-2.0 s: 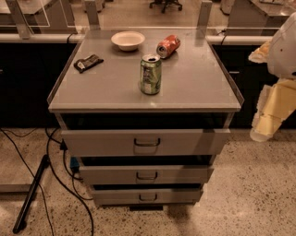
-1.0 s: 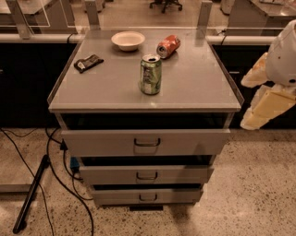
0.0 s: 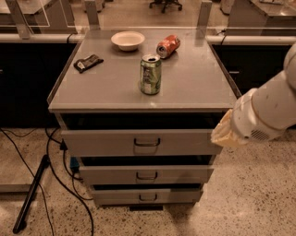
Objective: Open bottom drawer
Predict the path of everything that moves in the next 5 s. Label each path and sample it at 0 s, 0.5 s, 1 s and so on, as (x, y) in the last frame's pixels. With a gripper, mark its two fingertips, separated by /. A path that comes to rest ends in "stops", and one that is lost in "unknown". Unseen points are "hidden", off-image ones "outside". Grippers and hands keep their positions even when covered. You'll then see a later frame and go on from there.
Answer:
robot gripper with yellow fingers: (213, 135)/(213, 141) (202, 159)/(203, 163) (194, 183)/(195, 187) (194, 183)/(194, 187) (193, 186)/(193, 190) (190, 189)/(190, 194) (189, 191)/(189, 196) (193, 187)/(191, 213) (196, 183)/(194, 230) (196, 188)/(194, 233) (197, 194)/(194, 234)

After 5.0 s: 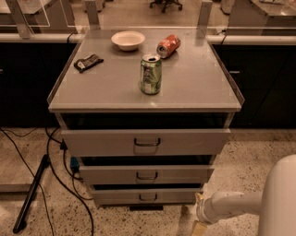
robot gripper with yellow fingers: (197, 194)/(194, 234) (194, 195)/(191, 234) (192, 193)/(189, 234) (190, 192)/(187, 234) (188, 192)/(185, 233) (185, 189)/(182, 229) (183, 186)/(179, 226) (182, 186)/(178, 225) (180, 185)/(176, 224) (179, 185)/(175, 223) (178, 185)/(175, 222)

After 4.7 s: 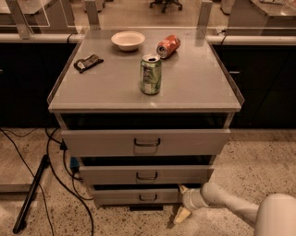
grey drawer with dark handle: (147, 195) (147, 195) (147, 195) (147, 197) (147, 198) (147, 199) (147, 201) (147, 203) stops
robot gripper with yellow fingers: (179, 185)/(175, 223) (177, 185)/(175, 222) (176, 185)/(174, 222) (175, 187)/(177, 224) (174, 189)/(180, 227) (175, 191)/(182, 230) (176, 195)/(184, 233) (179, 198)/(189, 234) (183, 204)/(196, 234) (186, 206)/(200, 234) (187, 200)/(200, 234)

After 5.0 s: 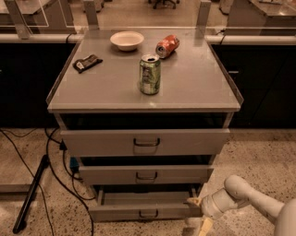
robot gripper with yellow fingers: (187, 200)/(200, 234) (186, 195)/(195, 234) (182, 193)/(190, 233) (180, 195)/(187, 234) (178, 196)/(184, 234) (178, 198)/(186, 234) (179, 200)/(188, 234) (179, 202)/(191, 234) (179, 204)/(194, 234) (180, 208)/(198, 234) (183, 210)/(202, 234)

